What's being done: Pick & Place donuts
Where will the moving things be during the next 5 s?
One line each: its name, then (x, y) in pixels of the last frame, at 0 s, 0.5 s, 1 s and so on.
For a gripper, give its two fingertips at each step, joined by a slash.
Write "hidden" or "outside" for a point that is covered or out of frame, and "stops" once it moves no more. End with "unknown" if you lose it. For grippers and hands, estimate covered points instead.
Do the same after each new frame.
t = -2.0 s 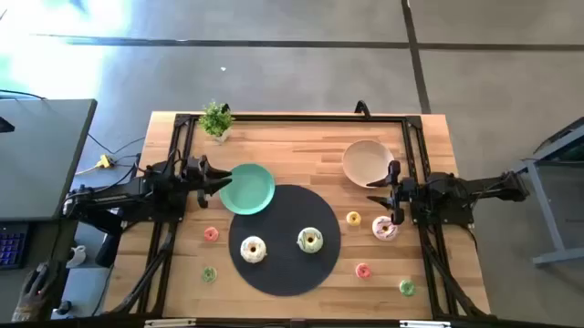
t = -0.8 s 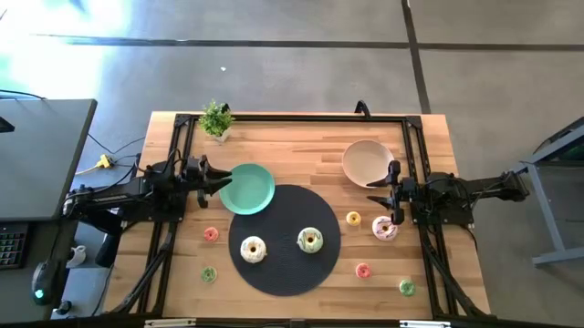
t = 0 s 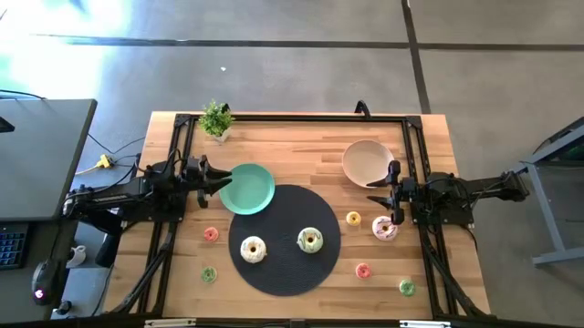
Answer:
large white donut with sprinkles: (253, 249) (253, 249) (253, 249) (253, 249) (253, 249) (253, 249) (253, 249) (253, 249) (254, 250) (263, 241) (258, 196)
robot's left gripper: (232, 175)/(232, 180) (232, 175)/(232, 180) (232, 176)/(232, 182) (232, 181)/(230, 186) (234, 164)/(234, 169) (261, 195)/(261, 201) (256, 239)/(258, 245) (249, 236)/(255, 246) (242, 243)/(250, 252) (255, 245)/(256, 245) (245, 204)/(246, 204)
robot's right gripper: (367, 197)/(367, 186) (367, 197)/(367, 186) (367, 197)/(367, 186) (367, 197)/(367, 186) (368, 196)/(367, 185) (372, 167)/(377, 159) (371, 169)/(375, 161) (369, 177)/(372, 168) (368, 187)/(369, 178) stops

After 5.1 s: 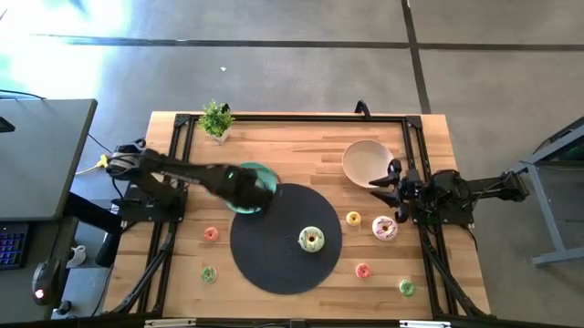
robot's left gripper: (245, 196)/(246, 197) (247, 177)/(252, 179) (243, 168)/(251, 171) (260, 154)/(269, 157) (272, 163)/(281, 168) (279, 178)/(285, 185) (283, 183)/(289, 190) (283, 185)/(290, 192) (287, 188)/(294, 195) stops
robot's right gripper: (371, 192)/(369, 184) (370, 199)/(368, 191) (365, 202)/(363, 194) (345, 214)/(343, 207) (318, 228)/(317, 220) (310, 230)/(309, 223) (310, 230)/(310, 227) (314, 231)/(313, 229) (316, 229)/(315, 220) (315, 235)/(314, 225) (307, 227)/(307, 226)

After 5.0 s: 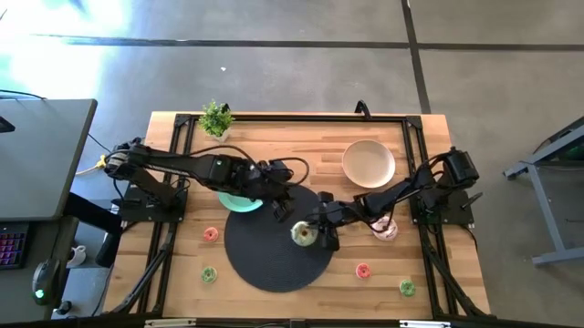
large pale green striped donut: (304, 233) hidden hidden hidden hidden (258, 187) stops
robot's left gripper: (289, 189)/(294, 197) (281, 171)/(286, 179) (281, 174)/(286, 183) (280, 175)/(284, 184) (280, 174)/(284, 183) (282, 172)/(287, 181) (283, 170)/(288, 179) (286, 171)/(291, 180) stops
robot's right gripper: (307, 227)/(307, 226) (268, 194)/(268, 193) (263, 183)/(263, 182) (264, 186)/(265, 180) (272, 181)/(273, 173) (346, 198)/(345, 189) (385, 216)/(386, 208) (383, 219)/(384, 212) (387, 222)/(388, 214) (391, 228)/(391, 219) (382, 233)/(382, 229)

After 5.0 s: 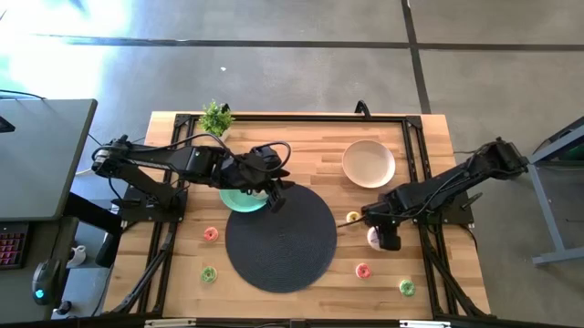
large pink striped donut: (380, 238) (322, 225) (277, 198) (245, 198) stops
robot's left gripper: (290, 173)/(295, 182) (290, 176)/(295, 185) (291, 175)/(296, 185) (293, 174)/(297, 185) (294, 177)/(297, 187) (293, 179)/(296, 189) (267, 180)/(270, 191) (237, 221)/(243, 229) (234, 234)/(239, 242) (240, 236)/(246, 244) (247, 236)/(252, 245)
robot's right gripper: (382, 233)/(382, 229) (326, 217)/(326, 217) (284, 186)/(284, 186) (251, 193)/(251, 191) (250, 194)/(250, 187) (252, 189)/(253, 181) (290, 185)/(290, 177) (347, 216)/(346, 208) (356, 229)/(355, 221) (354, 225)/(353, 218) (352, 222)/(351, 218)

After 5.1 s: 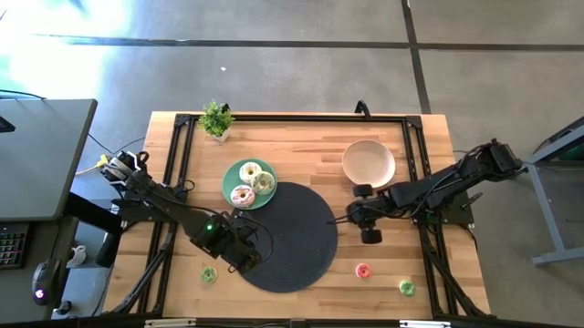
small red donut: (363, 271) (363, 271) (363, 271) (363, 271) (363, 271) (363, 271) (363, 271) (363, 271) (359, 259) (355, 225) (356, 192)
robot's left gripper: (247, 236)/(253, 244) (247, 235)/(253, 243) (250, 233)/(256, 241) (253, 236)/(258, 244) (253, 235)/(259, 244) (257, 230)/(263, 238) (267, 229)/(272, 237) (268, 227)/(274, 236) (268, 226)/(274, 235) (273, 227)/(278, 236) (275, 217)/(281, 225)
robot's right gripper: (354, 221)/(353, 217) (355, 219)/(354, 212) (350, 161)/(351, 159) (358, 158)/(360, 156) (359, 164)/(362, 157) (365, 218)/(364, 210) (368, 265)/(365, 257) (365, 269)/(363, 261) (362, 270)/(361, 266) (367, 185)/(367, 185) (362, 169)/(363, 169)

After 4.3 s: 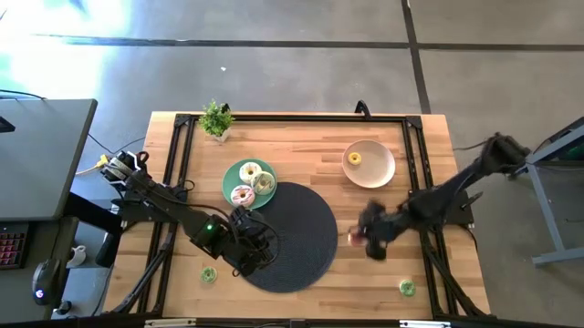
small red donut: (354, 238) (355, 205) (357, 172) stops
small green donut: (407, 288) (407, 288) (407, 288) (407, 288) (407, 288) (408, 290) (408, 291) (394, 278) (359, 241) (364, 188) (368, 171)
robot's left gripper: (270, 227)/(275, 236) (274, 219)/(280, 227) stops
robot's right gripper: (356, 237)/(356, 236) (367, 165)/(367, 165) (358, 172)/(359, 171) (354, 174)/(358, 169) (367, 236)/(365, 231) (408, 291)/(402, 286) (412, 293)/(407, 286) (401, 291)/(401, 290) (361, 241)/(360, 240) (362, 171)/(363, 171) (374, 172)/(374, 172)

